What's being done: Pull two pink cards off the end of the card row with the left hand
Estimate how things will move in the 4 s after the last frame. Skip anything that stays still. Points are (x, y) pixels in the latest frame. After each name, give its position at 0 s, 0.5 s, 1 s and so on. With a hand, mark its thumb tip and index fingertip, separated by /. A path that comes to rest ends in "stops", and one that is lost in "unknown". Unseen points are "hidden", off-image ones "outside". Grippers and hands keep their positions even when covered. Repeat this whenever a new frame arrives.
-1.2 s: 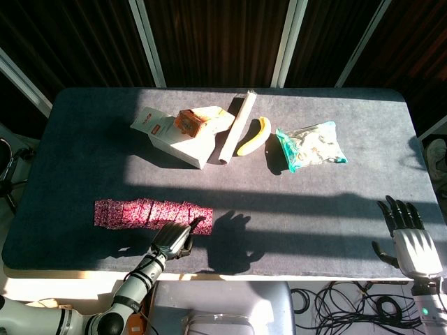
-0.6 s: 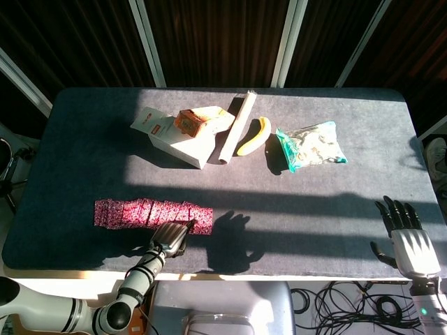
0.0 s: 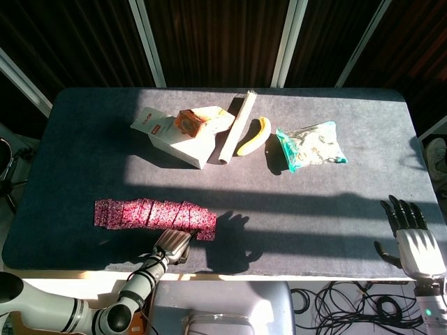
pink patterned card: (206, 227) (207, 246) (207, 254) stops
pink patterned card: (198, 221) (198, 221) (198, 221) (202, 222) (210, 224) (229, 228) stops
left robot hand: (188, 247)/(198, 231) (188, 255)/(199, 240) (185, 249)/(196, 230) (186, 245)/(198, 225) (194, 247)/(206, 230) (213, 248)/(226, 232) (186, 239)/(203, 216) (117, 243)/(130, 212) (77, 258)/(78, 221)
right robot hand: (376, 241)/(381, 201) (377, 241)/(383, 201) (377, 241)/(383, 201) (378, 241)/(385, 201) (381, 241)/(388, 200) (386, 241)/(395, 200) (382, 243)/(388, 203) (368, 247)/(370, 208) (356, 250)/(354, 211)

